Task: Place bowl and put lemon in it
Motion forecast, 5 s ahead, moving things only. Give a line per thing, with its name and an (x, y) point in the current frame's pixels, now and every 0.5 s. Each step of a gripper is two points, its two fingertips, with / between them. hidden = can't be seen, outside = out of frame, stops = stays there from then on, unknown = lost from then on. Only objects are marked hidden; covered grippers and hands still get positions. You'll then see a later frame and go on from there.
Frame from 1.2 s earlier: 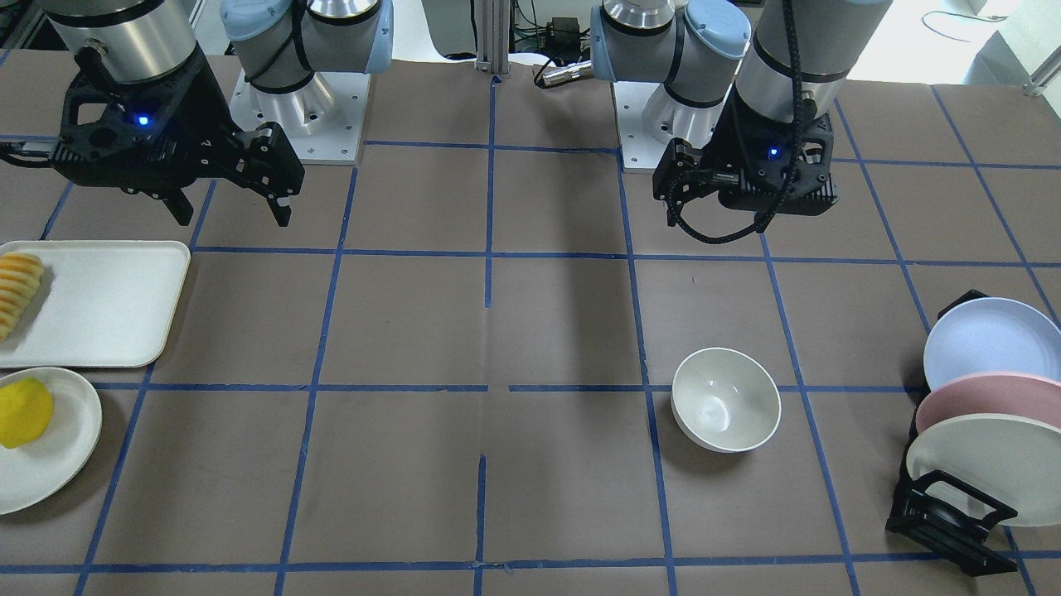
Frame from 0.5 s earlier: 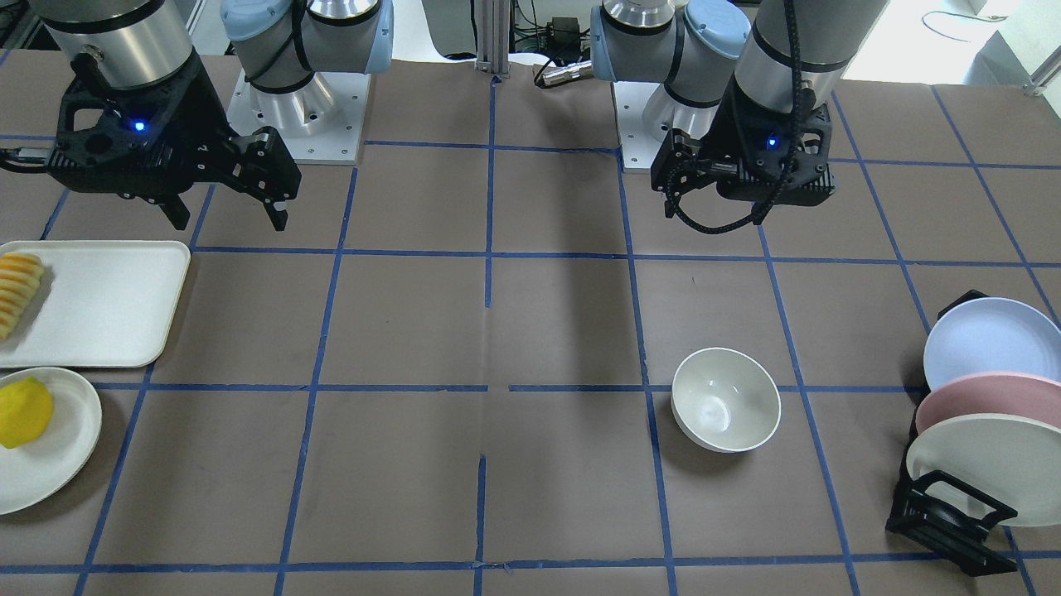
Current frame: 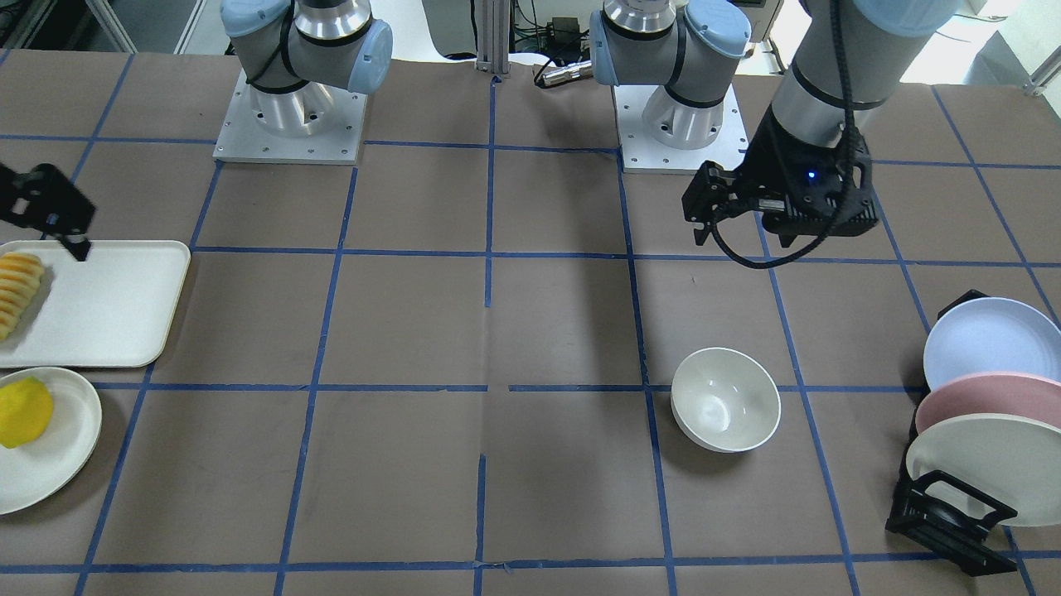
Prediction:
white bowl: (726, 399) (726, 399) (726, 399) (726, 399) (726, 399) (689, 403) (647, 408) (605, 413) (526, 395) (500, 389) (490, 387)
robot's left gripper: (779, 243)/(702, 242) (856, 298)/(787, 308) (825, 362)/(765, 372) (799, 387)/(744, 396) (773, 401)/(737, 406) (758, 409)/(758, 409) (772, 418)/(772, 418) (643, 411)/(643, 411) (549, 390)/(549, 390) (534, 386)/(533, 386) (591, 390)/(549, 397)
robot's right gripper: (88, 260)/outside outside outside (39, 421)/outside (46, 426)/outside (37, 427)/outside outside outside (29, 222)/outside (198, 223)/(140, 219) (253, 225)/(197, 222)

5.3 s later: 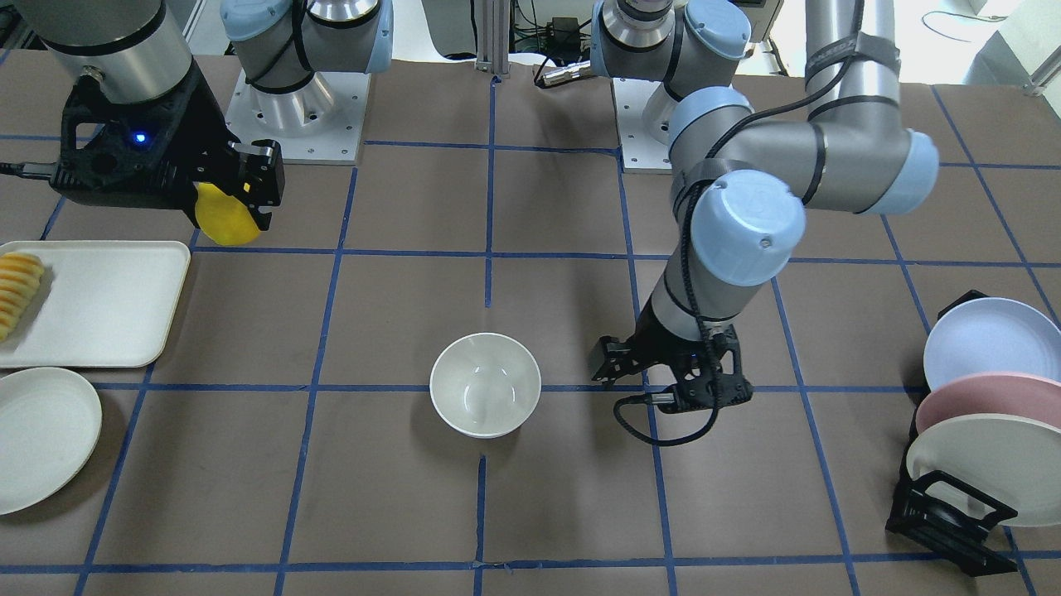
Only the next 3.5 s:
yellow lemon: (225, 215) hidden hidden hidden hidden (482, 397) stops
robot's left gripper: (672, 375)/(606, 384) (763, 312)/(687, 319) (771, 253)/(694, 259) (769, 248)/(693, 254) (786, 249)/(710, 252) stops
robot's right gripper: (268, 229)/(213, 227) (399, 295)/(349, 292) (493, 368)/(451, 365) (504, 393)/(465, 392) (508, 394)/(461, 393) (480, 322)/(407, 320) (346, 240)/(264, 235) (275, 210)/(190, 204)

